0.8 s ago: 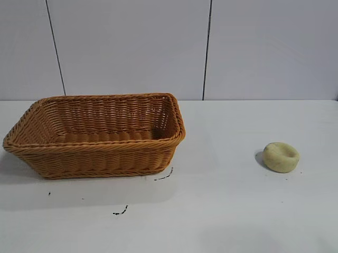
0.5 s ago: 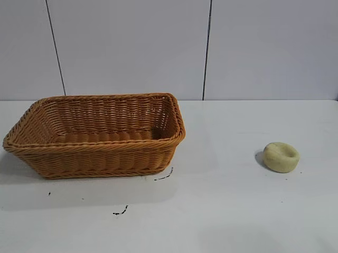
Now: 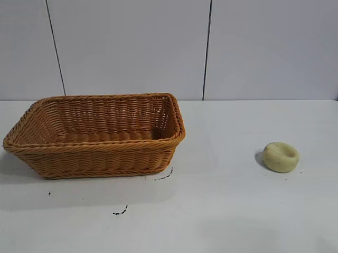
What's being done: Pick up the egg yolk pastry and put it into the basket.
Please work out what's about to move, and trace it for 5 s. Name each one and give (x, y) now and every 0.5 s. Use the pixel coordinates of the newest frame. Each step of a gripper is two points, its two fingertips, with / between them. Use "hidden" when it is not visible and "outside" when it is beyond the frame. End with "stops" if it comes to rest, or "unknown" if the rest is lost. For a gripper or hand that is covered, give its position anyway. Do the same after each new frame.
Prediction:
pale yellow egg yolk pastry: (281, 157) (281, 157) (281, 157) (281, 157) (281, 157) (282, 157) (283, 119) (260, 66) (213, 68) (162, 99) (112, 130)
black robot gripper: outside outside (302, 117)/(336, 117) (264, 124)/(313, 124) (259, 150)/(309, 151) (269, 161)/(301, 158) (276, 125)/(298, 117) (253, 72)/(275, 62) (204, 67)/(231, 56) (150, 87)/(186, 76) (96, 107)/(141, 95)

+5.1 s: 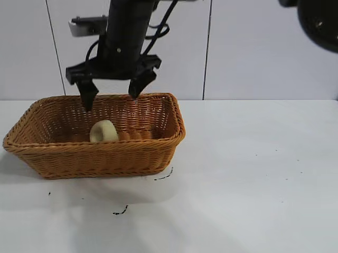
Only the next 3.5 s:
black robot gripper: (88, 111)/(134, 98) (179, 58)/(220, 54) (261, 54)/(306, 56) (283, 43)/(334, 45) outside outside outside outside

